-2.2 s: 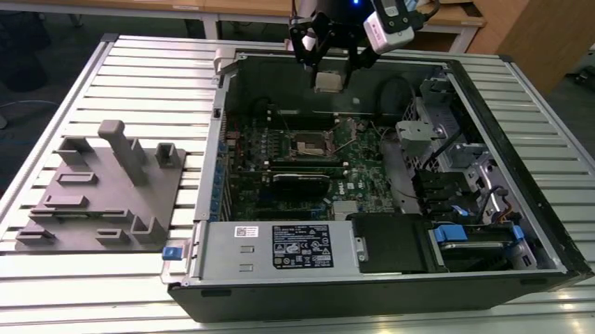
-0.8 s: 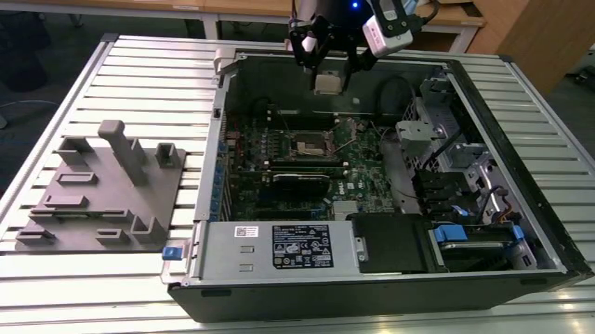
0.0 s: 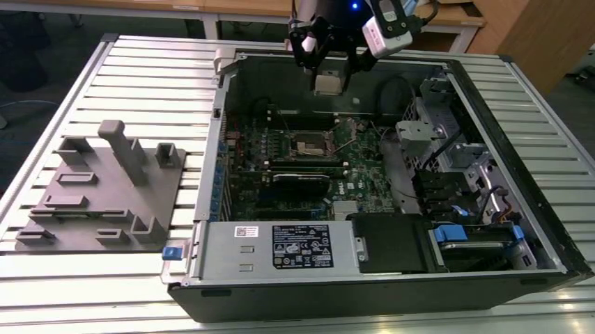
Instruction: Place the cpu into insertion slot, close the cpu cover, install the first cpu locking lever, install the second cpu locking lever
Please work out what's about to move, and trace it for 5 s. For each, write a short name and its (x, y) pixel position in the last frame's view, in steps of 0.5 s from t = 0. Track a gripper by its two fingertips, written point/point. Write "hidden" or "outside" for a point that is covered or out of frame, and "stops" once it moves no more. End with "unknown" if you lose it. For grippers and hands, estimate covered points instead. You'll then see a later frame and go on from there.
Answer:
silver square CPU: (328, 85) (327, 86) (327, 86) (326, 87) (325, 88) (324, 90) (324, 92) (323, 94) (322, 96) (321, 99) (320, 103)
gripper: (341, 89)/(313, 87) (340, 89)/(313, 88) (340, 90)/(313, 88) (340, 90)/(313, 88) (338, 91)/(311, 89) (336, 95)/(309, 94) (336, 96)/(309, 94) (336, 97)/(309, 95) (335, 99)/(308, 98) (334, 102)/(307, 101) (332, 105)/(306, 104)

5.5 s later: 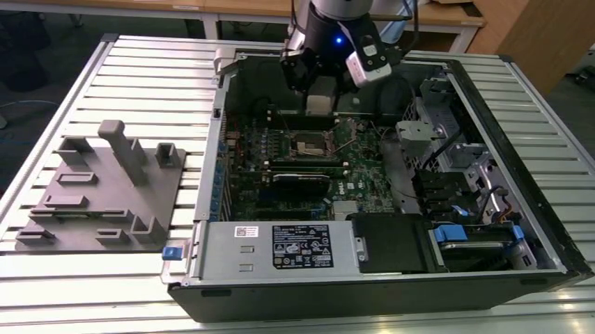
silver square CPU: (319, 106) (318, 108) (317, 109) (317, 109) (317, 110) (317, 112) (317, 113) (316, 115) (316, 119) stops
gripper: (331, 108)/(305, 107) (330, 111)/(304, 110) (330, 112)/(304, 111) (330, 112)/(304, 111) (330, 113)/(304, 111) (329, 115)/(304, 113) (329, 115)/(304, 114) (328, 119)/(303, 117) (327, 122)/(303, 121) (327, 124)/(303, 123) (327, 127)/(302, 126)

